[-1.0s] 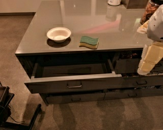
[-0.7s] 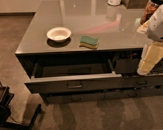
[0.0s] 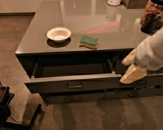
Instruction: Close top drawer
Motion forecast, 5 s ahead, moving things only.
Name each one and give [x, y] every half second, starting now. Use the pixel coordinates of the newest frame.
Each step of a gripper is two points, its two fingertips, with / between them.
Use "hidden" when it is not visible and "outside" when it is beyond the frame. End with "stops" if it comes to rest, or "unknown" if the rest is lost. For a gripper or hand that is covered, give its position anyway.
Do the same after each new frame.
dark gray drawer with metal handle: [73, 76] [73, 76] [73, 76] [73, 76] [73, 76] [73, 76] [73, 76] [73, 76] [73, 75] [72, 71] [72, 68]
white robot gripper with yellow fingers: [123, 63]/[121, 81] [112, 79]/[112, 85] [108, 85]/[108, 87] [105, 91]/[104, 94] [99, 95]/[99, 98] [95, 95]/[94, 97] [95, 95]/[94, 97] [94, 89]/[94, 91] [92, 84]/[92, 87] [92, 79]/[91, 81] [91, 74]/[90, 76]

